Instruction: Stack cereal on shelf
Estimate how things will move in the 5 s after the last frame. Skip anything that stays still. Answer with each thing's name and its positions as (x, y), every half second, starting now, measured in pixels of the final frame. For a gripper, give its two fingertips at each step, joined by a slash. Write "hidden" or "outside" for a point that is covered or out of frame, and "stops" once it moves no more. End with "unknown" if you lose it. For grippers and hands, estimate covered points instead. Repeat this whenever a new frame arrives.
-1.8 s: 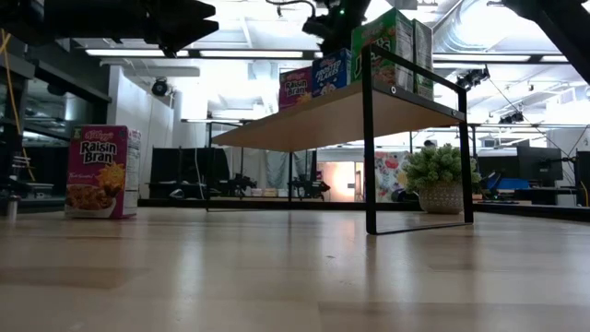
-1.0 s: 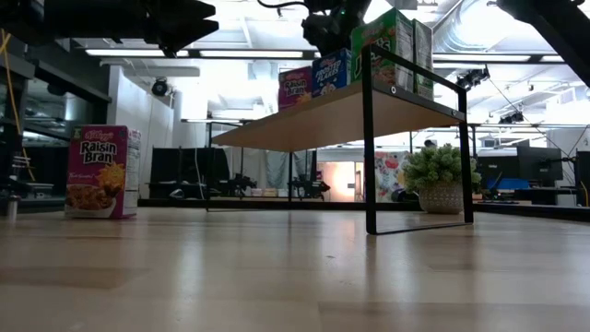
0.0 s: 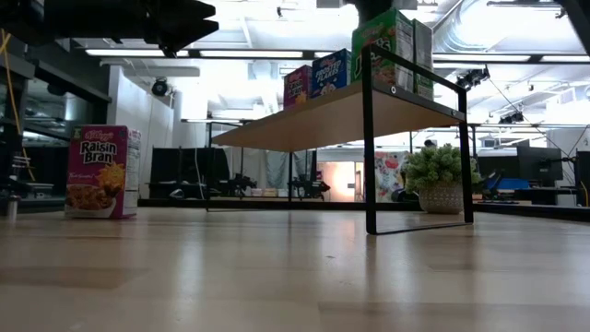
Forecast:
purple Raisin Bran box: (102, 172) (102, 172) (102, 172) (102, 172) (102, 172) (102, 172) (102, 172) (102, 172) (106, 159) (131, 99) (171, 86)
robot's left gripper: (218, 24)/(215, 11) (218, 28)/(215, 14) (220, 18)/(217, 3) (171, 78)/(163, 60) (136, 111)/(110, 107) (132, 127)/(103, 127) (113, 150)/(83, 149) (119, 153)/(92, 152) (114, 153)/(99, 152) (127, 105)/(117, 101) (218, 26)/(212, 24)
robot's right gripper: (357, 49)/(357, 49) (418, 32)/(418, 32) (415, 12)/(415, 12) (419, 10)/(419, 10) (420, 9)/(420, 9) (420, 12)/(420, 12) stops

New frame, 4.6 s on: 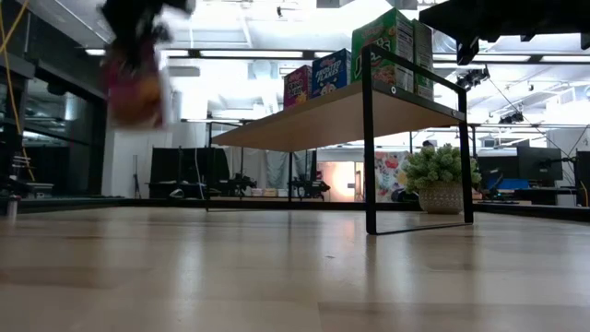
purple Raisin Bran box: (136, 87) (179, 86) (223, 85) (267, 85) (272, 86) (272, 89) (270, 90) (273, 91) stops
robot's left gripper: (141, 80)/(133, 75) (231, 35)/(224, 34) (265, 74)/(255, 76) (270, 74)/(258, 77) (278, 72)/(259, 78) (274, 68)/(256, 76) (275, 67)/(258, 75) (278, 64)/(261, 73) (279, 55)/(262, 65) (257, 31)/(256, 32) (244, 80)/(244, 80)

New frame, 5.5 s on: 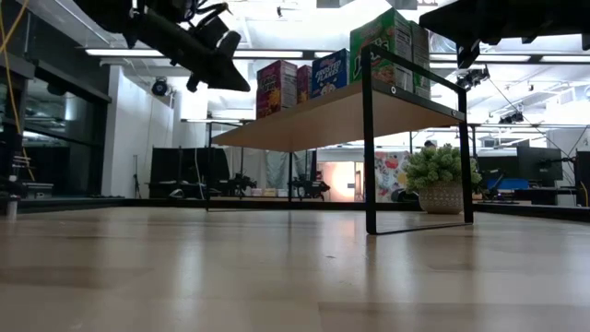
robot's left gripper: (250, 88)/(250, 88) (264, 96)/(264, 96) (267, 90)/(267, 90) (239, 44)/(239, 44) (216, 11)/(216, 11) (216, 2)/(216, 2) outside outside stops
robot's right gripper: (420, 20)/(420, 20) (420, 20)/(420, 20) (420, 20)/(420, 20) (420, 19)/(420, 19) outside outside outside outside outside outside outside

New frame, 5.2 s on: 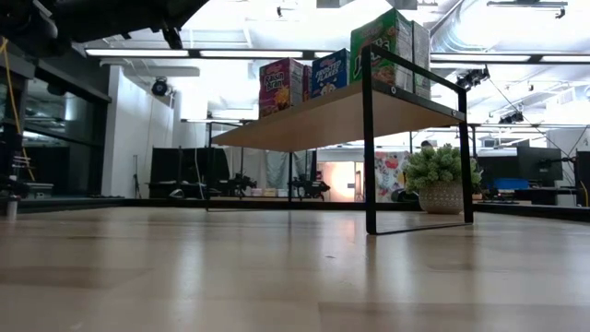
blue Frosted Flakes box: hidden hidden hidden (584, 219) (561, 219) (555, 219) (553, 220) (544, 221) (544, 221) (543, 221) (537, 221)

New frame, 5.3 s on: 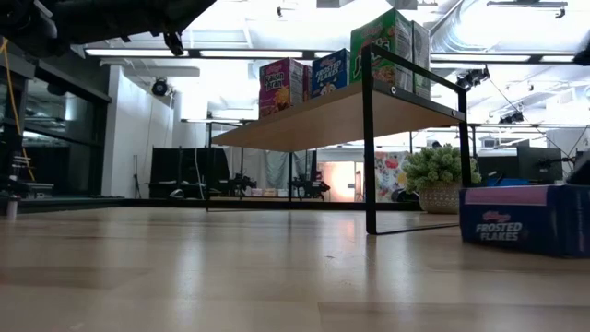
blue Frosted Flakes box: (534, 220) (532, 220) (530, 220) (528, 219) (528, 219) (528, 219) (528, 219) (529, 220) (535, 221) (476, 223) (438, 223)
robot's right gripper: (572, 186)/(572, 186) (542, 131)/(542, 131) (532, 115)/(532, 115) (549, 127)/(549, 127) (534, 113)/(534, 113) (523, 80)/(523, 80) (528, 97)/(528, 97) (580, 165)/(580, 165) (583, 194)/(583, 194) (492, 162)/(492, 162) (491, 115)/(491, 115)

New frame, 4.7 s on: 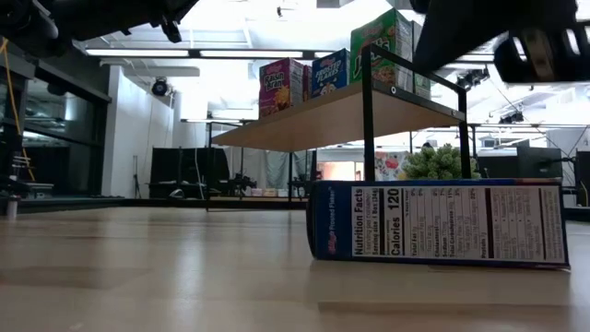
blue Frosted Flakes box: (438, 223) (438, 223) (438, 223) (438, 223) (444, 214) (479, 170) (524, 143) (529, 142) (526, 143) stops
robot's right gripper: (430, 77)/(430, 77) (489, 133)/(489, 133) (504, 131)/(504, 131) (492, 127)/(492, 127) (504, 170)/(504, 170) (560, 196)/(560, 196) (563, 198)/(563, 198) outside outside outside outside

